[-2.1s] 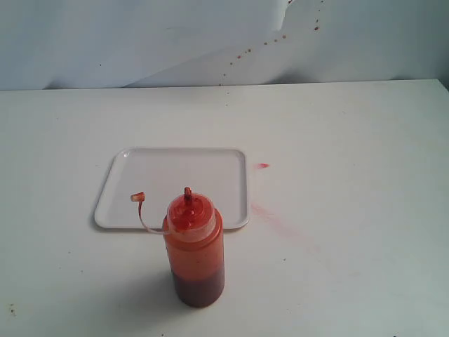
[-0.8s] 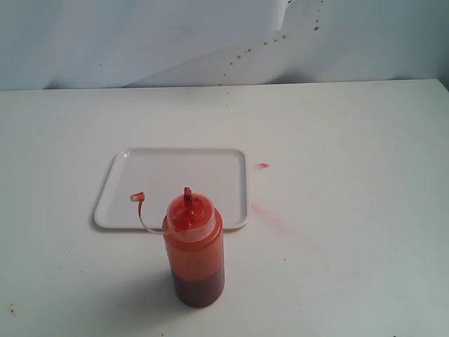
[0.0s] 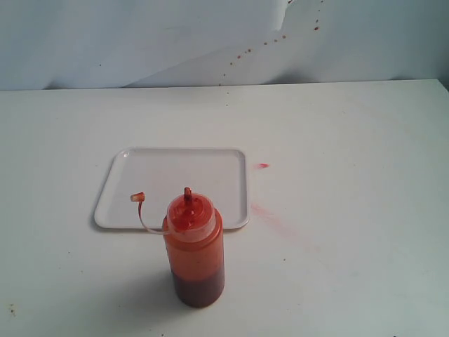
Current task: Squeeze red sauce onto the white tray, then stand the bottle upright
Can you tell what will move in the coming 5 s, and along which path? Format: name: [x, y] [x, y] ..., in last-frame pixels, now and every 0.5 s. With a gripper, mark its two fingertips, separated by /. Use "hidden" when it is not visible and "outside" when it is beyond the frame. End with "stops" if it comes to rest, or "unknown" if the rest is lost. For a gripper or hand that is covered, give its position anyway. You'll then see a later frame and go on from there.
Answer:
robot's left gripper: outside outside outside outside outside outside outside [63, 146]/[63, 146] [153, 235]/[153, 235] [158, 253]/[158, 253] [157, 242]/[160, 270]

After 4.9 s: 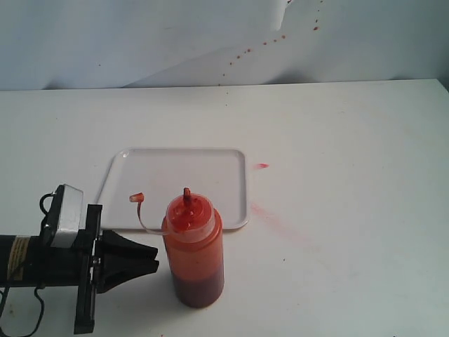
red sauce squeeze bottle: [194, 250] [194, 250] [194, 250] [194, 250] [194, 250] [194, 250] [195, 249] [195, 250] [195, 250] [198, 246] [206, 238]
robot's left gripper: [158, 254]/[159, 265] [151, 216]/[165, 270] [151, 213]/[164, 269] [152, 215]/[164, 274] [165, 221]/[174, 287] [165, 216]/[175, 281] [164, 215]/[175, 280] [168, 212]/[176, 275] [168, 212]/[176, 276] [175, 220]/[179, 280] [173, 194]/[181, 246]

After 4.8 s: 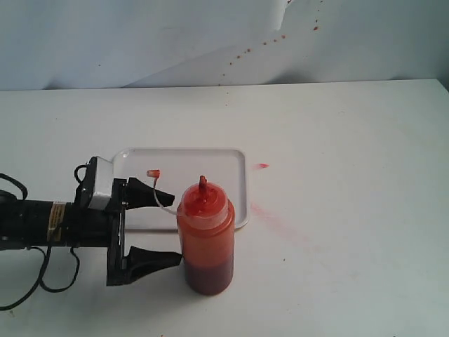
red sauce squeeze bottle: [206, 238] [206, 238] [206, 238] [206, 238] [206, 238] [207, 236] [216, 221] [220, 213] [223, 209] [226, 207] [229, 208]
robot's left gripper: [176, 201]/[182, 257] [170, 193]/[179, 245] [159, 169]/[181, 206] [163, 201]/[167, 245] [187, 225]/[184, 282] [196, 219]/[195, 279] [207, 205]/[212, 263] [219, 204]/[226, 262] [229, 201]/[239, 256] [233, 204]/[246, 259] [239, 218]/[245, 258]

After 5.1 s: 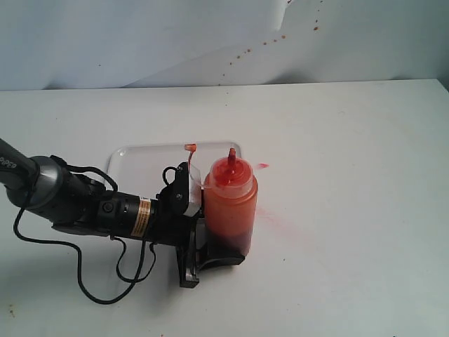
red sauce squeeze bottle: [229, 209] [228, 200] [164, 128] [115, 101] [119, 114] [120, 109] [115, 93] [116, 86] [126, 87] [139, 78] [140, 77]
robot's left gripper: [240, 218]/[245, 258] [247, 219]/[247, 263] [184, 142]/[195, 176] [107, 123]/[135, 144] [90, 127]/[115, 153] [91, 119]/[107, 154] [91, 72]/[103, 111] [68, 45]/[76, 85] [90, 50]/[91, 87] [113, 31]/[109, 66] [114, 29]/[110, 63]

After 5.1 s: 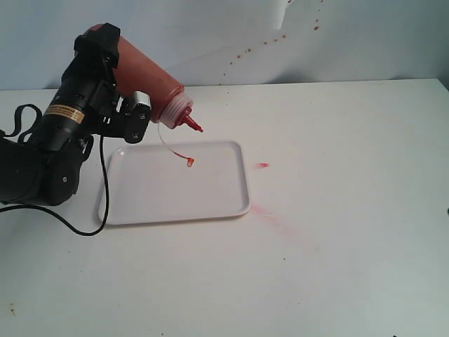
robot's right gripper: outside [420, 211]/[420, 211] [420, 210]/[420, 210] outside [370, 17]/[370, 17] [263, 64]/[263, 64] [213, 80]/[213, 80] [228, 94]/[228, 94] [216, 99]/[218, 96] [227, 89]/[242, 82] [162, 66]/[184, 45]

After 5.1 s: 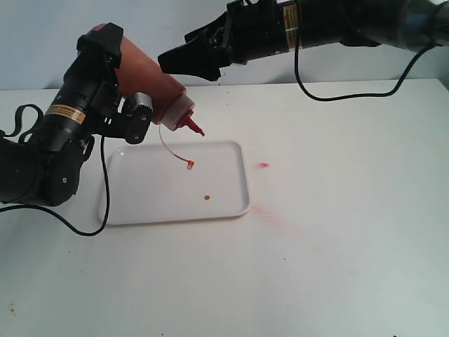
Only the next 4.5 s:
robot's right gripper: [162, 63]/[186, 42] [148, 100]/[174, 78] [134, 104]/[165, 79] [134, 102]/[155, 84] [134, 102]/[155, 84] [134, 103]/[155, 84] [131, 100]/[162, 73] [129, 89]/[161, 62] [131, 96]/[161, 76] [133, 95]/[155, 80]

